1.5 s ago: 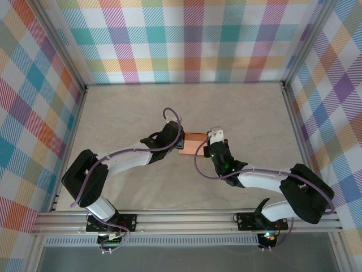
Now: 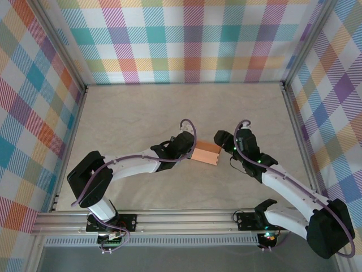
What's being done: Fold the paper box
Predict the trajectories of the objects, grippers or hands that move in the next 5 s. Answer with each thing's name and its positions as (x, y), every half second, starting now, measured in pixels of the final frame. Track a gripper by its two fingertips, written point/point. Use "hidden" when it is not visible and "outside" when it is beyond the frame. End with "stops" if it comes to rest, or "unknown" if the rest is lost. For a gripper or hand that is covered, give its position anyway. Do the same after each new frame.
robot's left gripper: (187, 140)/(187, 140) (185, 141)/(187, 142) (178, 142)/(187, 146) (174, 145)/(189, 152) (173, 147)/(187, 155) (175, 148)/(190, 149) (187, 151)/(190, 151) (189, 147)/(190, 147) (189, 144)/(190, 144) (180, 145)/(193, 145) (178, 134)/(191, 142)
robot's right gripper: (217, 134)/(228, 140) (218, 145)/(227, 150) (218, 145)/(226, 151) (218, 143)/(226, 149) (217, 143)/(225, 149) (218, 144)/(226, 150) (219, 144)/(226, 149) (221, 144)/(222, 145) (221, 143)/(223, 144) (215, 142)/(225, 146) (222, 139)/(233, 144)

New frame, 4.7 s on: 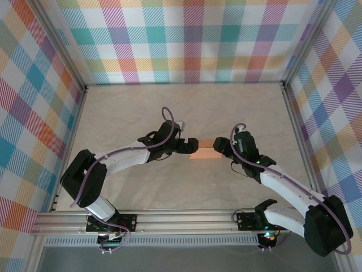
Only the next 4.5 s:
salmon-pink paper box: (205, 149) (205, 149) (205, 149) (204, 146) (197, 130) (192, 129) stops
robot's left gripper: (178, 143)/(196, 144) (181, 134)/(192, 150) (191, 140)/(193, 153) (191, 144)/(191, 151) (182, 128)/(183, 136) (177, 126)/(182, 145) (139, 123)/(158, 132) (115, 136)/(134, 136) stops
robot's right gripper: (217, 141)/(227, 146) (224, 139)/(234, 144) (224, 140)/(234, 146) (225, 141)/(235, 146) (223, 142)/(234, 147) (223, 141)/(234, 147) (228, 137)/(247, 141) (241, 129)/(261, 131) stops

